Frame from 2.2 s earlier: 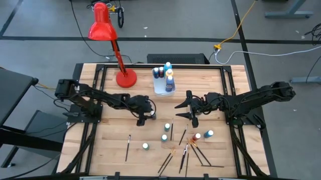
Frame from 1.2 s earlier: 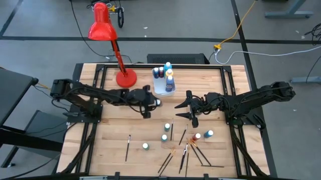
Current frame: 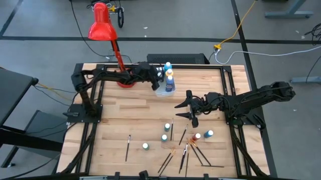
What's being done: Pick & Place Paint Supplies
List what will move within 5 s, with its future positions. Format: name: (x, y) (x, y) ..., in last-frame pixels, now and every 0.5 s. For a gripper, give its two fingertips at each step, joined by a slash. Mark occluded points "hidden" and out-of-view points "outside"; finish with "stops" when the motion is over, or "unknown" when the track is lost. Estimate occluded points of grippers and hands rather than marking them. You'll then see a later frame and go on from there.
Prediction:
green paint bottle: (146, 147) (146, 147) (146, 147) (146, 147) (146, 147) (146, 147) (146, 147) (146, 147) (146, 147) (146, 146) (148, 140)
robot's left gripper: (160, 75)/(162, 79) (161, 74)/(163, 78) (162, 75)/(164, 79) (162, 75)/(164, 80) (163, 71)/(164, 76) (156, 93)/(156, 99) (151, 134)/(147, 140) (148, 143)/(144, 149) (149, 144)/(145, 150) (150, 144)/(146, 150) (152, 142)/(149, 146)

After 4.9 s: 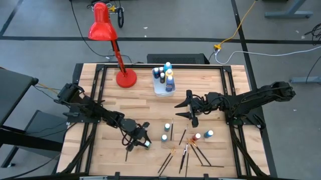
green paint bottle: (147, 145) (150, 124) (151, 82) (157, 77) stops
robot's left gripper: (151, 143)/(148, 148) (154, 122)/(152, 126) (151, 77)/(153, 81) (158, 73)/(160, 76) (157, 73)/(159, 77) (155, 71)/(158, 75) (156, 65)/(159, 70) (159, 90)/(157, 96) (162, 116)/(160, 121) (170, 123)/(168, 128) (168, 136)/(165, 142)
robot's right gripper: (175, 114)/(174, 107) (175, 114)/(174, 107) (175, 114)/(174, 107) (175, 114)/(174, 107) (175, 114)/(174, 107) (175, 114)/(174, 107) (175, 114)/(174, 107) (176, 114)/(174, 108) (178, 122)/(176, 115) (189, 129)/(185, 124) (187, 129)/(184, 123)

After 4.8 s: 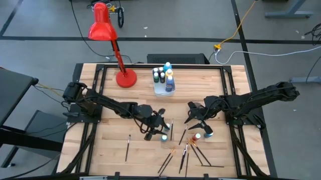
teal paint bottle: (164, 138) (164, 138) (164, 138) (165, 138) (166, 126) (163, 98) (161, 82) stops
robot's left gripper: (169, 130)/(167, 135) (168, 134)/(166, 141) (168, 134)/(166, 141) (167, 135)/(166, 140) (169, 130)/(168, 135) (163, 91)/(165, 96) (163, 78)/(165, 81) (164, 78)/(166, 81) (164, 75)/(166, 79) (165, 68)/(168, 73) (165, 93)/(164, 98)
robot's right gripper: (188, 129)/(185, 124) (187, 129)/(183, 123) (183, 122)/(180, 116) (182, 122)/(180, 115) (182, 122)/(180, 115) (182, 122)/(180, 115) (182, 122)/(180, 115) (182, 121)/(180, 115) (182, 121)/(180, 115) (181, 120)/(179, 113) (181, 119)/(179, 112)

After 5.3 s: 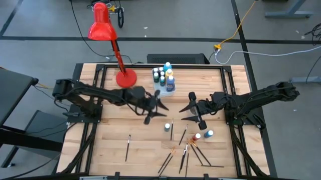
sea-green paint bottle: (167, 127) (167, 127) (167, 127) (167, 127) (167, 127) (168, 120) (165, 100) (156, 82) stops
robot's left gripper: (169, 110)/(167, 116) (171, 121)/(169, 127) (172, 123)/(169, 129) (172, 124)/(169, 130) (170, 123)/(168, 129) (171, 125)/(170, 129) (164, 88)/(165, 93) (157, 78)/(159, 81) (159, 76)/(161, 80) stops

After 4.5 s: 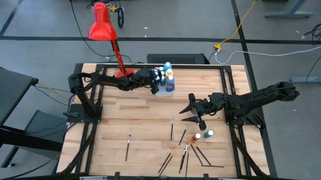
red paint bottle: (196, 137) (196, 137) (196, 137) (196, 137) (196, 137) (196, 137) (195, 137) (187, 131) (172, 107) (163, 92) (160, 90)
robot's left gripper: (157, 76)/(160, 79) (157, 75)/(159, 79) (167, 78)/(169, 83) (169, 88)/(170, 93) (169, 87)/(170, 92) (169, 87)/(170, 92) (169, 87)/(170, 92) (169, 87)/(170, 92) (168, 85)/(169, 90) (148, 70)/(150, 76) (146, 74)/(148, 79)
robot's right gripper: (181, 120)/(179, 113) (181, 120)/(179, 113) (182, 122)/(180, 116) (192, 141)/(187, 136) (189, 142)/(186, 136) (194, 144)/(189, 137) (194, 142)/(191, 137) (184, 137)/(182, 133) (168, 102)/(169, 98) (157, 88)/(159, 85) (159, 82)/(161, 80)

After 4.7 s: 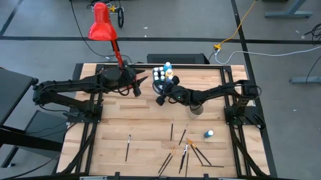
red paint bottle: (160, 89) (160, 90) (159, 92) (157, 93) (157, 93) (157, 93) (158, 95) (158, 95) (157, 95) (157, 95) (158, 91)
robot's left gripper: (145, 71)/(148, 76) (146, 77)/(148, 82) (147, 91)/(148, 96) (150, 92)/(151, 97) (157, 93)/(158, 98) (158, 93)/(159, 98) (158, 93)/(158, 98) (157, 92)/(158, 99) (158, 92)/(160, 99) stops
robot's right gripper: (156, 86)/(158, 83) (156, 84)/(159, 81) (154, 86)/(156, 84) (151, 89)/(153, 86) (151, 92)/(152, 89) (150, 93)/(151, 90) (152, 95)/(153, 92) (152, 94)/(153, 91) (150, 94)/(151, 91) (150, 95)/(151, 91) (154, 96)/(155, 91)

